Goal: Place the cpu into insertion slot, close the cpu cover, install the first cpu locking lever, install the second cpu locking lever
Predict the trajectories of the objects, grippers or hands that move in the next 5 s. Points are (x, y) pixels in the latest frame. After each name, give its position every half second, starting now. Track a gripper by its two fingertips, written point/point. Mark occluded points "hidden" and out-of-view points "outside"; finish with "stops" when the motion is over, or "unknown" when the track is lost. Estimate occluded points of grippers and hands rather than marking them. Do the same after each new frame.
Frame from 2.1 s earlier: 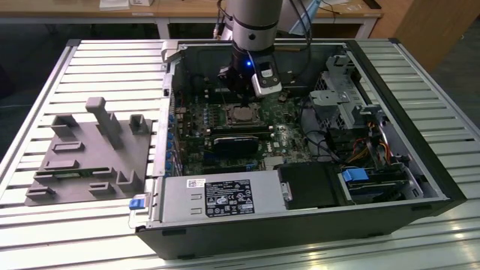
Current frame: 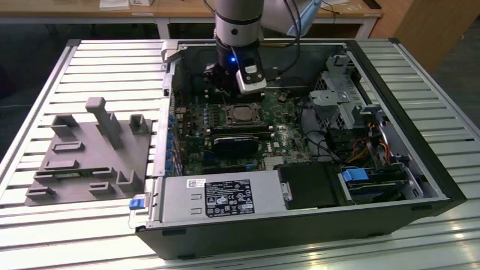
gripper: (235, 105)/(235, 105) (228, 105)/(228, 105) (224, 105)/(224, 105) (224, 103)/(224, 103) (222, 103)/(221, 103) (218, 101)/(218, 101) (215, 97)/(215, 97) (214, 91)/(214, 91) (214, 89)/(214, 89) (215, 90)/(215, 90) (220, 90)/(219, 90)

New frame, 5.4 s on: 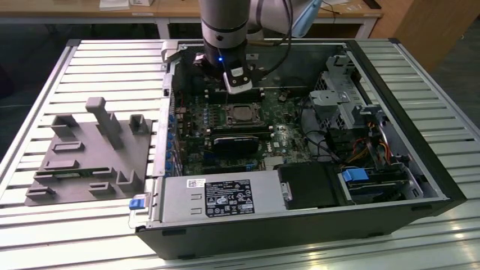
metal cpu locking lever: (227, 96) (235, 98) (237, 98) stops
gripper: (225, 90)/(225, 90) (233, 90)/(232, 90) (236, 89)/(235, 89) (237, 89)/(237, 89) (241, 89)/(241, 89) (243, 89)/(243, 89) (243, 91)/(243, 91) (243, 95)/(243, 95) stops

